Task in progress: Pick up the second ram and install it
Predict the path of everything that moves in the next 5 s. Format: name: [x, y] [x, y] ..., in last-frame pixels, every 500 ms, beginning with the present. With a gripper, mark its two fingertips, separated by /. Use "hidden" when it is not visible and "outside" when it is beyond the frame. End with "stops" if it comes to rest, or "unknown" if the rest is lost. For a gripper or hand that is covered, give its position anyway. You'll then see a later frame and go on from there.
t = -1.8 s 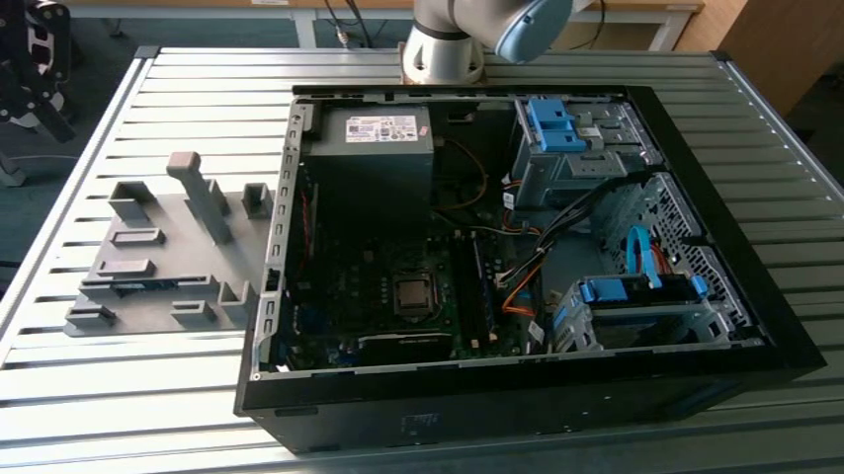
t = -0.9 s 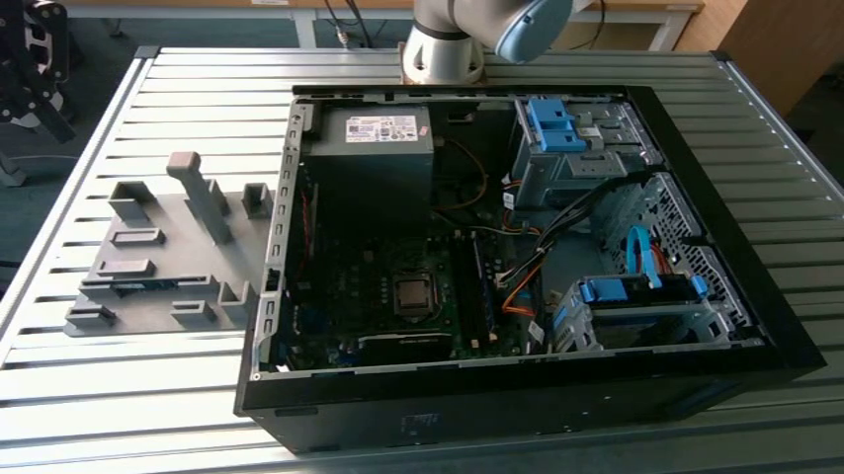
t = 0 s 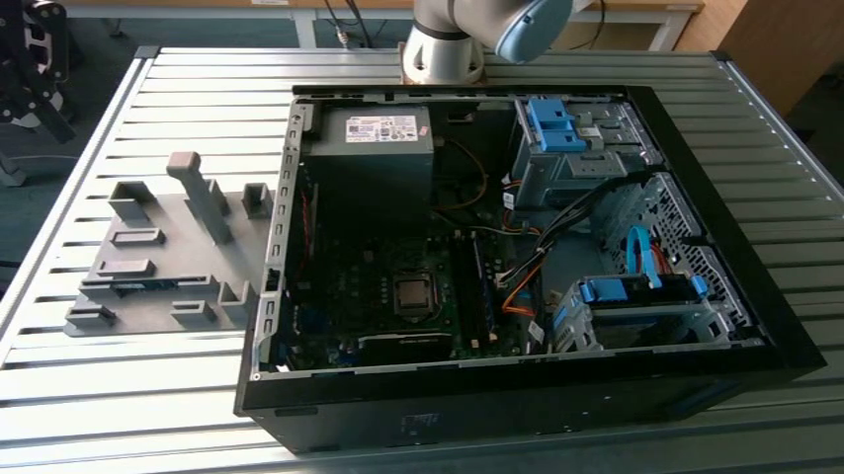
gripper: [66, 140]/[65, 140] [65, 140]/[65, 141] [66, 140]/[65, 140] [66, 141]/[66, 142] [67, 143]/[66, 143] [66, 147]/[65, 148] [70, 149]/[66, 155] [75, 151]/[66, 163] [80, 157]/[71, 169] stops

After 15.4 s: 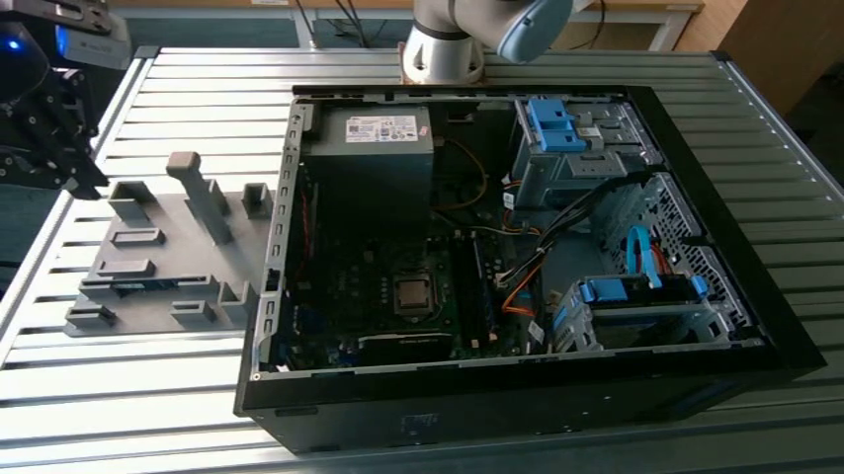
gripper: [100, 186]/[92, 197] [100, 195]/[93, 207] [102, 205]/[96, 217] [106, 211]/[100, 223] [108, 213]/[102, 225] [109, 214]/[102, 226] [109, 214]/[103, 226] [109, 215]/[103, 227] [111, 222]/[105, 234] [113, 232]/[107, 244] [115, 235]/[109, 247]

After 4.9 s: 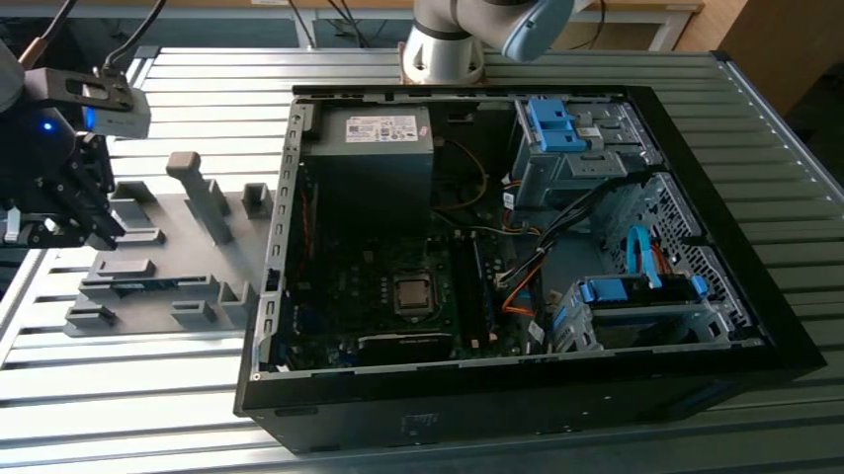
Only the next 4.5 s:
gripper: [115, 235]/[109, 247] [115, 235]/[109, 247] [115, 236]/[110, 248] [116, 235]/[109, 249] [120, 236]/[111, 254] [122, 241]/[114, 259] [124, 246]/[116, 264] [127, 250]/[119, 268] stops

